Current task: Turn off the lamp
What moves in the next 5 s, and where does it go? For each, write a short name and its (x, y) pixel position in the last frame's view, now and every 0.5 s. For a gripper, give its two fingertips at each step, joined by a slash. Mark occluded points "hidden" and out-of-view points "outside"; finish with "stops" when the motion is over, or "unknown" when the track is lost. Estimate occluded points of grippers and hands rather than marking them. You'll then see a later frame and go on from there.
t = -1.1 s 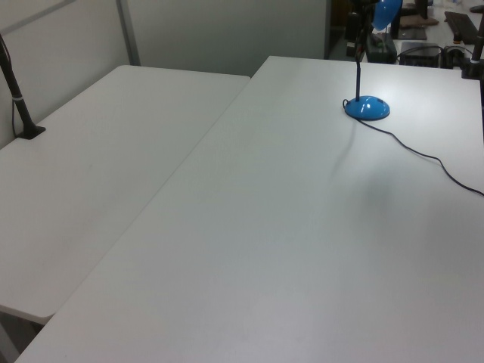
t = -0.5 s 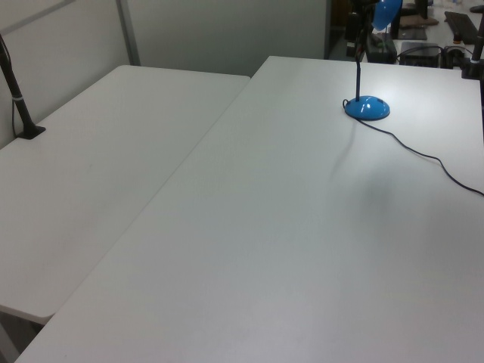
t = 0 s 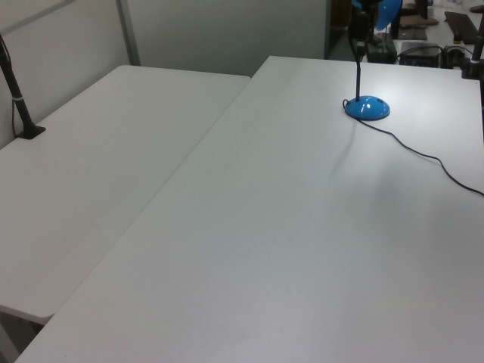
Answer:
gripper: (369, 44)/(363, 56) (410, 24)/(420, 32) (424, 40)/(432, 50) (409, 73)/(412, 85) (396, 91)/(396, 92) (392, 100)/(392, 100) (388, 100)/(388, 100) stops

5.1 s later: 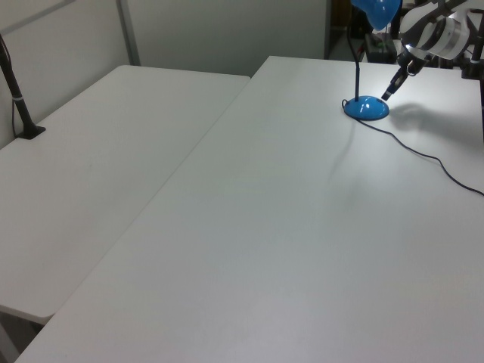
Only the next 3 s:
gripper: (384, 99)/(384, 99) (383, 100)/(383, 100) (386, 103)/(386, 103) (398, 108)/(398, 108) (451, 59)/(451, 59) (440, 12)/(440, 12) (386, 14)/(386, 14)

